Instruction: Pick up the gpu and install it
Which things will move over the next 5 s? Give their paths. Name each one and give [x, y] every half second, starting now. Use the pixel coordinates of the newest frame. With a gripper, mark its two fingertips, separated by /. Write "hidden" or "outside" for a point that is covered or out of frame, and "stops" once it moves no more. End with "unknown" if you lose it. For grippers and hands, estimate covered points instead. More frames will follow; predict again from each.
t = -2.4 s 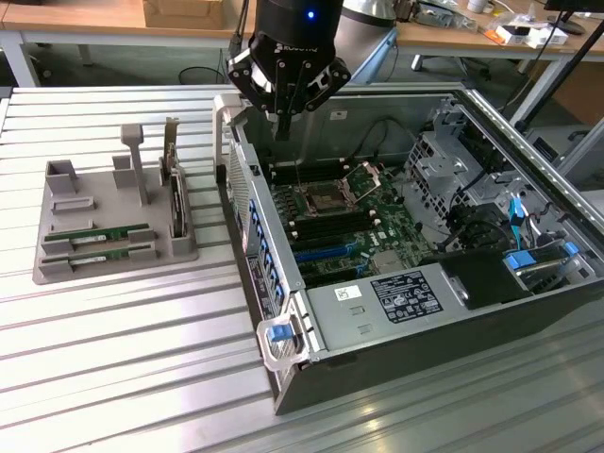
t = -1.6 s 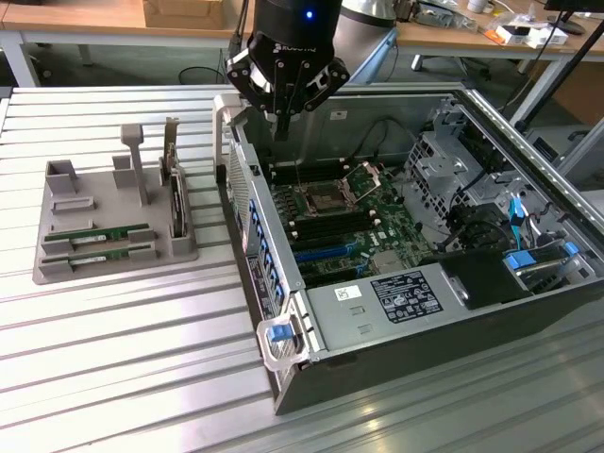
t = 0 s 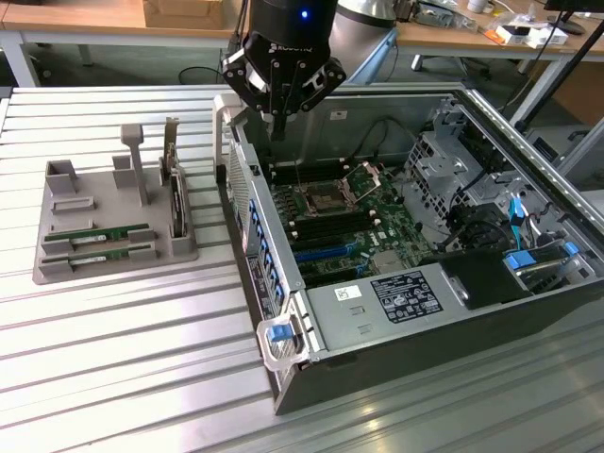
gripper: [276, 135]/[275, 135] [275, 135]/[274, 135] [274, 135]/[274, 135] [273, 135]/[272, 135] [271, 135]/[271, 135] [270, 135]/[270, 135] [268, 136]/[267, 136] [263, 136]/[263, 136] [260, 136]/[260, 136] [257, 136]/[256, 136] [254, 136]/[254, 136]

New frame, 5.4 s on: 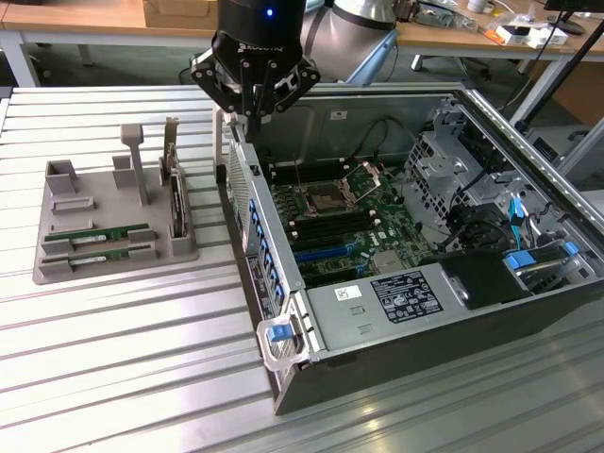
gripper: [252, 137]/[252, 137] [249, 137]/[249, 137] [247, 137]/[247, 137] [245, 137]/[245, 137] [242, 137]/[242, 137] [240, 137]/[240, 137] [237, 137]/[237, 137] [235, 138]/[235, 138] [233, 138]/[233, 138] stops

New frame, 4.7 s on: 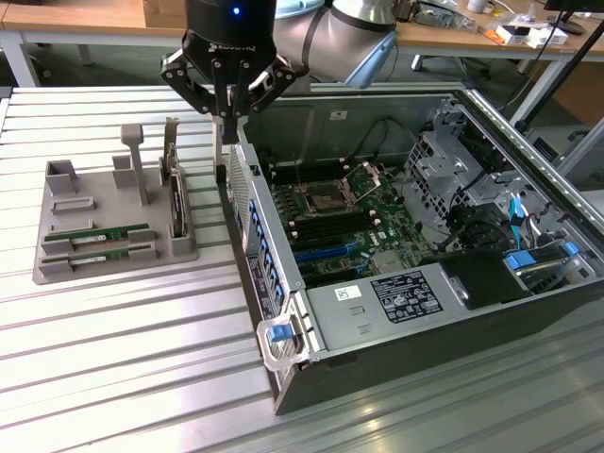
gripper: [229, 138]/[229, 138] [227, 138]/[227, 138] [224, 138]/[224, 138] [218, 139]/[218, 139] [214, 139]/[214, 139] [211, 139]/[211, 139] [207, 139]/[207, 139] [203, 139]/[203, 140] [199, 140]/[199, 140] stops

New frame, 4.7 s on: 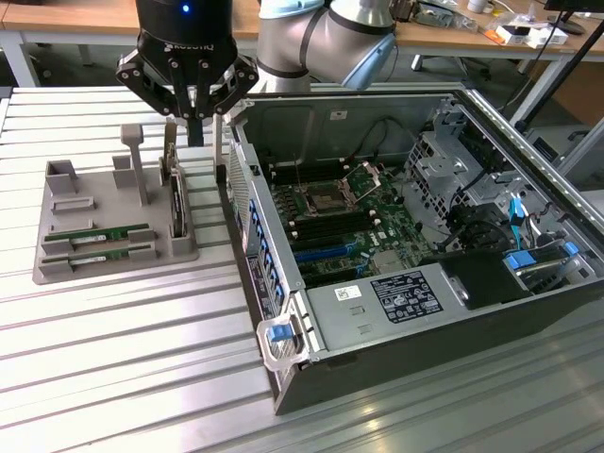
gripper: [197, 140]/[197, 140] [195, 140]/[195, 140] [194, 140]/[194, 140] [191, 140]/[191, 140] [188, 140]/[188, 140] [185, 141]/[185, 141] [183, 141]/[183, 141] [180, 141]/[179, 141] [177, 141]/[177, 141] stops

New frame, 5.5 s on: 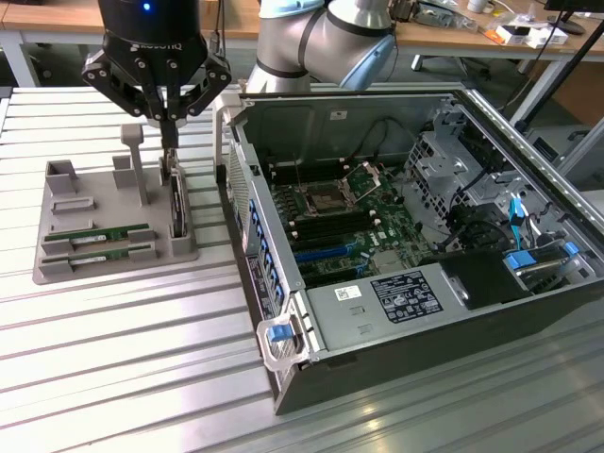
gripper: [172, 141]/[171, 141] [171, 141]/[171, 141] [170, 141]/[170, 141] [169, 142]/[168, 142] [167, 142]/[166, 142] [163, 142]/[163, 142] [161, 142]/[160, 142] [159, 142]/[159, 142] [157, 142]/[156, 142] stops

